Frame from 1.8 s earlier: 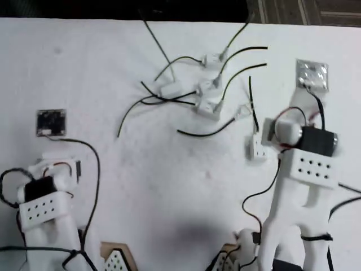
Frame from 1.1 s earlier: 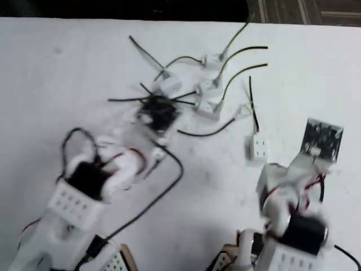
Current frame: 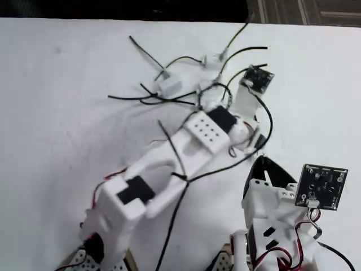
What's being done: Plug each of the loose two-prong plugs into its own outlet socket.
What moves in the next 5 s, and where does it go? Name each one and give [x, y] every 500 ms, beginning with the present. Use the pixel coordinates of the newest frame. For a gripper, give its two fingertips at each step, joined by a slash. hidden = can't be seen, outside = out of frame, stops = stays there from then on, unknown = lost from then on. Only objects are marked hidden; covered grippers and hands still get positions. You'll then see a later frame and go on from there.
white outlet socket with black cord: [258, 145] [258, 145] [260, 146] [261, 146] hidden hidden [161, 152] [156, 161] [150, 171] [144, 174] [143, 175]
left gripper: [247, 137]/[261, 149] [248, 142]/[266, 152] [252, 144]/[267, 152] [249, 142]/[262, 150] [227, 134]/[239, 142] [205, 135]/[216, 144] [149, 156]/[157, 167] [146, 162]/[154, 174] [143, 169]/[151, 182] [137, 170]/[146, 183] [135, 170]/[144, 184]
right gripper: [260, 156]/[265, 156] [261, 157]/[265, 157] [261, 157]/[265, 157] [260, 157]/[265, 157] [259, 159]/[263, 159] [259, 160]/[263, 160] [259, 161]/[263, 161] [259, 162]/[263, 162] [258, 163]/[262, 163] stops

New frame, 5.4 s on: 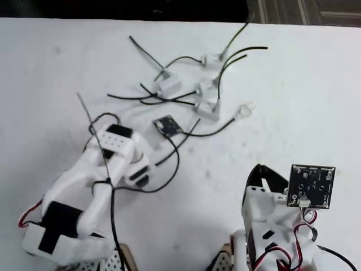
white outlet socket with black cord: [143, 174] [158, 166] [164, 163] [164, 163] [164, 163] [164, 163] [164, 163] [164, 163] [164, 163] [166, 164] [169, 166]
white two-prong plug with black cord: [238, 115] [238, 115] [238, 115] [238, 115] [238, 115] [238, 115] [238, 115] [239, 115] [240, 115] [269, 123] [305, 134]
left gripper: [136, 168]/[145, 182] [150, 161]/[161, 176] [150, 150]/[163, 165] [112, 156]/[128, 165] [87, 171]/[102, 172] [86, 175]/[100, 174] stops
right gripper: [257, 165]/[261, 165] [257, 165]/[261, 165] [256, 165]/[260, 165] [249, 157]/[254, 156] [240, 138]/[249, 137] [234, 119]/[246, 121] [231, 110]/[247, 114] [235, 110]/[248, 115] [237, 110]/[247, 115] [267, 118]/[276, 124] [304, 129]/[312, 136]

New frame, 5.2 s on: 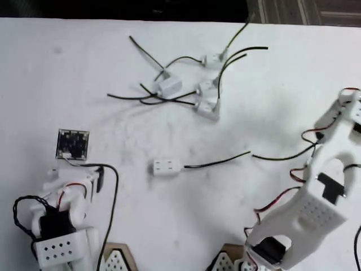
white two-prong plug with black cord: [319, 139] [309, 164] [279, 172] [262, 165] stops
right gripper: [319, 134]/[327, 141] [310, 157]/[319, 164] [274, 174]/[285, 178] [252, 157]/[265, 158] [232, 167]/[244, 163] [227, 160]/[239, 156] [225, 157]/[235, 154] [223, 155]/[231, 152] [221, 152]/[227, 150] [199, 162]/[208, 158] [177, 172]/[188, 166]

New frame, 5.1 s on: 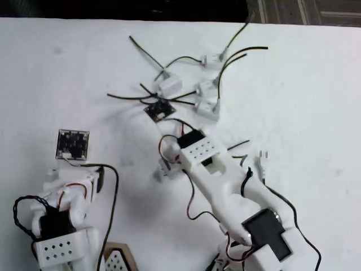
white outlet socket with black cord: [173, 171] [173, 171] [173, 171] [174, 162] [175, 153] [175, 156] [176, 158] [178, 164] [179, 169] [186, 178] [186, 178]
right gripper: [173, 174]/[184, 167] [209, 163]/[222, 158] [233, 160]/[245, 155] [237, 151]/[245, 148] [231, 144]/[237, 142] [201, 154]/[209, 150] [168, 167]/[180, 160] [167, 173]/[178, 165] [159, 179]/[170, 170] [171, 184]/[182, 175] [181, 184]/[193, 176]

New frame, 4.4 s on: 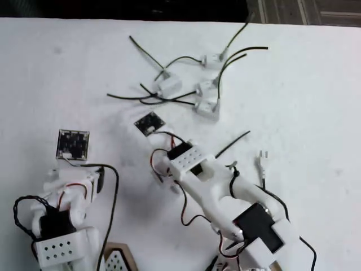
white outlet socket with black cord: [186, 178] [186, 178] [186, 178] [186, 178] [186, 176] [187, 174] [179, 167] [179, 168] [180, 170] [180, 171] [181, 172]
right gripper: [170, 183]/[182, 174] [174, 186]/[186, 178] [209, 177]/[221, 171] [206, 177]/[217, 171] [206, 174]/[215, 169] [206, 170]/[212, 167] [196, 165]/[202, 161] [181, 163]/[189, 159] [166, 162]/[176, 156] [156, 165]/[168, 158] [168, 174]/[180, 167]

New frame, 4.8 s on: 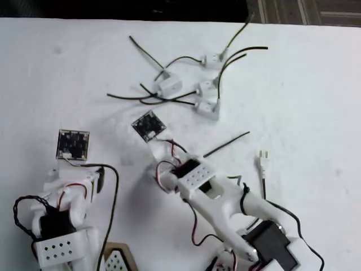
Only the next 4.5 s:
white outlet socket with black cord: [180, 171] [184, 175] stops
white two-prong plug with black cord: [263, 167] [263, 167] [263, 167] [263, 167] [263, 167] [266, 168] hidden [244, 202] [238, 211] [232, 207]
right gripper: [164, 178]/[175, 170] [175, 168]/[187, 161] [204, 167]/[217, 161] [246, 171]/[260, 167] [255, 172]/[269, 168] [259, 169]/[270, 166] [247, 178]/[255, 174] [237, 201]/[239, 193] [235, 215]/[233, 207] [231, 211]/[233, 202]

